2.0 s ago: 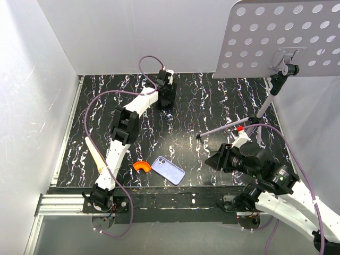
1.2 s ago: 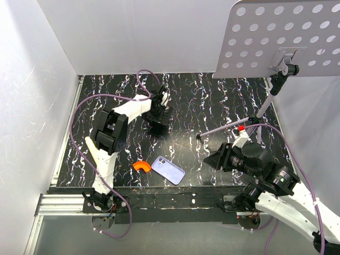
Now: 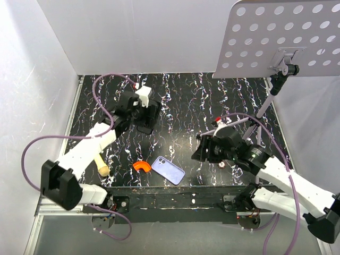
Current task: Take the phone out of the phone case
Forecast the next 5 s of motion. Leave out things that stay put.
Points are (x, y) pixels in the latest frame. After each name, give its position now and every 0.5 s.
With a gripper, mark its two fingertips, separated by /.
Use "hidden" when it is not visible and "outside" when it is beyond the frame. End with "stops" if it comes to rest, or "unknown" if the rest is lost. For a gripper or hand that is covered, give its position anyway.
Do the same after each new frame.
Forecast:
black phone in black case: (149, 116) (150, 135) (153, 140) (156, 144) (164, 136) (181, 125) (190, 126) (191, 142) (190, 149) (197, 132) (201, 127)
robot's left gripper: (143, 117)/(156, 121) (143, 133)/(154, 142) (148, 137)/(157, 147) (149, 140)/(158, 151) (139, 127)/(155, 125) (163, 125)/(166, 121) (178, 121)/(178, 120) (187, 143)/(186, 144) (187, 139)/(186, 141) (186, 133)/(187, 133) (195, 142)/(195, 141)
robot's right gripper: (192, 156)/(202, 157) (166, 128)/(175, 131) (162, 132)/(167, 135) (162, 139)/(162, 139) (171, 133)/(172, 133) (194, 125)/(194, 126) (196, 126)/(196, 126) (194, 160)/(200, 155) (188, 156)/(188, 156) (195, 134)/(196, 134) (196, 130)/(197, 130)

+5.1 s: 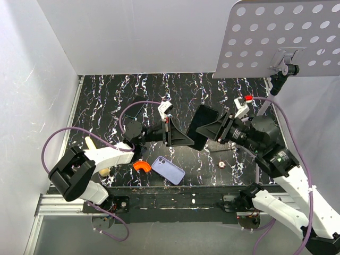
black phone in black case: (201, 127) (201, 135) (202, 144) (202, 146) (202, 142) (201, 140) (201, 139) (202, 138) (202, 131) (202, 125) (201, 126)
robot's left gripper: (195, 143)/(195, 143) (193, 147)/(192, 148) (190, 157)/(189, 157) (190, 158)/(189, 159) (185, 150)/(184, 151) (180, 143)/(178, 145) (181, 142)/(181, 142) (183, 144)/(182, 144) (183, 140)/(182, 141) (184, 137)/(182, 138) (183, 140)/(181, 141)
robot's right gripper: (198, 128)/(200, 129) (203, 123)/(205, 124) (203, 132)/(203, 132) (203, 139)/(203, 139) (206, 134)/(206, 134) (204, 130)/(204, 130) (203, 127)/(203, 127) (205, 128)/(205, 128) (206, 122)/(205, 121) (206, 116)/(205, 115) (204, 117)/(204, 116)

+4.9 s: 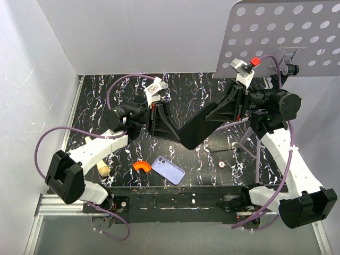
black phone in black case: (201, 126) (202, 129) (202, 132) (201, 134) (202, 135) (207, 129) (207, 127) (206, 125) (207, 126) (203, 130) (198, 135)
robot's left gripper: (183, 139)/(181, 140) (184, 145)/(182, 146) (184, 147)/(182, 148) (185, 153)/(183, 154) (186, 155)/(184, 157) (193, 149)/(193, 151) (193, 146)/(194, 148) (189, 140)/(190, 141) (194, 146)/(194, 148) (188, 144)/(190, 154) (189, 132)/(194, 137)
robot's right gripper: (204, 117)/(204, 116) (205, 120)/(204, 119) (203, 120)/(203, 119) (199, 119)/(198, 119) (200, 121)/(199, 121) (200, 112)/(199, 112) (198, 109)/(197, 109) (198, 104)/(197, 104) (200, 107)/(199, 108) (194, 114)/(194, 114) (191, 118)/(191, 118)

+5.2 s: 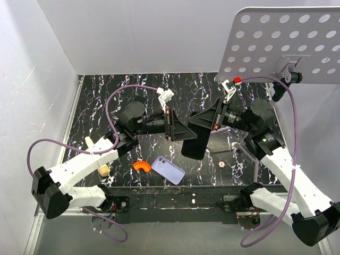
black phone in black case: (197, 136) (190, 131) (177, 117) (177, 115) (177, 114) (177, 114) (173, 108) (170, 107) (170, 108) (170, 111) (170, 116)
robot's left gripper: (195, 133)/(197, 134) (194, 131)/(194, 131) (176, 113)/(176, 112) (176, 110)/(176, 109) (177, 110)/(177, 108) (178, 110)/(177, 109) (173, 104)/(172, 103) (169, 103)/(169, 103) (170, 104)/(169, 104) (172, 104)/(171, 103) (173, 104)/(173, 104)
robot's right gripper: (188, 119)/(188, 119) (187, 120)/(188, 120) (190, 132)/(193, 131) (184, 134)/(185, 134) (183, 136)/(183, 135) (179, 139)/(179, 138) (179, 140)/(183, 129) (176, 141)/(178, 135) (176, 132)/(177, 129) (173, 129)/(173, 129) (175, 136)/(175, 135)

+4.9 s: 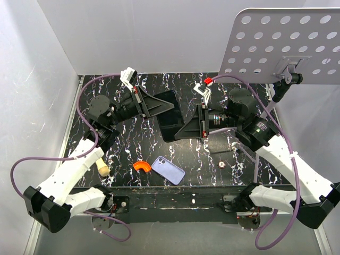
black phone in black case: (169, 116) (171, 116) (170, 118) (169, 119) (167, 113) (166, 110) (165, 108) (165, 108) (166, 110) (165, 108) (164, 107)
robot's left gripper: (174, 104)/(173, 104) (175, 104)/(175, 104) (175, 107)/(175, 107) (174, 109)/(174, 107) (174, 103)/(173, 101) (174, 101)/(173, 99) (175, 100)/(174, 98) (175, 100)/(174, 98) (173, 100)/(173, 99) (172, 98)/(171, 96) (171, 95)/(171, 94)
robot's right gripper: (175, 135)/(175, 135) (177, 137)/(177, 136) (176, 140)/(176, 140) (174, 141)/(174, 139) (171, 136)/(171, 134) (170, 133)/(170, 130) (170, 132)/(170, 128) (169, 123)/(169, 123) (173, 141)/(176, 132) (171, 129)/(174, 125) (171, 132)/(174, 129)

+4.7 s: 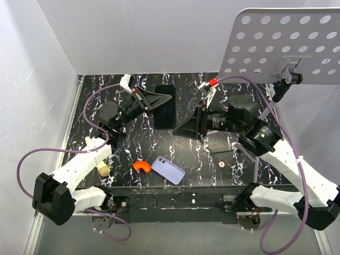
black phone in black case: (165, 107) (164, 106) (165, 108) (164, 104) (163, 101) (167, 102) (173, 106) (173, 112) (169, 114) stops
robot's left gripper: (172, 97)/(171, 96) (171, 96)/(171, 94) (173, 97)/(172, 96) (170, 95)/(169, 93) (170, 92)/(169, 90) (174, 90)/(173, 89) (180, 94)/(179, 93) (178, 99)/(177, 98) (174, 106)/(174, 104) (171, 102)/(170, 100) (171, 103)/(171, 101)
robot's right gripper: (173, 131)/(176, 127) (168, 129)/(169, 128) (168, 132)/(168, 132) (166, 128)/(166, 128) (167, 124)/(167, 124) (168, 120)/(169, 120) (168, 114)/(168, 114) (172, 123)/(177, 120) (185, 136)/(189, 135) (185, 136)/(187, 136) (187, 129)/(188, 129)

